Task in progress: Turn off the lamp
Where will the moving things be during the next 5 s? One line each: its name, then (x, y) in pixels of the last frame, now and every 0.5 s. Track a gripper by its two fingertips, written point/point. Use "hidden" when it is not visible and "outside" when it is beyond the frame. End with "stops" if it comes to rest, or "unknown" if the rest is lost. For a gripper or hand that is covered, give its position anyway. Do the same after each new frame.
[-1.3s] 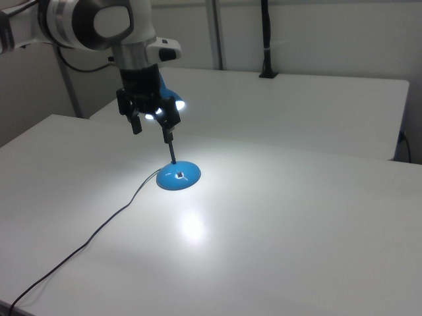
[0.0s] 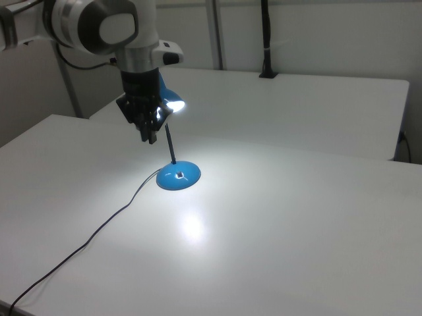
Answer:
gripper: (154, 142)/(145, 140) (177, 154)/(177, 154) (181, 167)/(181, 167) (183, 174)/(183, 174) (182, 174)/(182, 174) (178, 174)/(178, 174) (178, 175)/(177, 175) (178, 176)/(177, 176) (180, 185)/(180, 185) (181, 172)/(181, 172) (184, 152)/(162, 147)

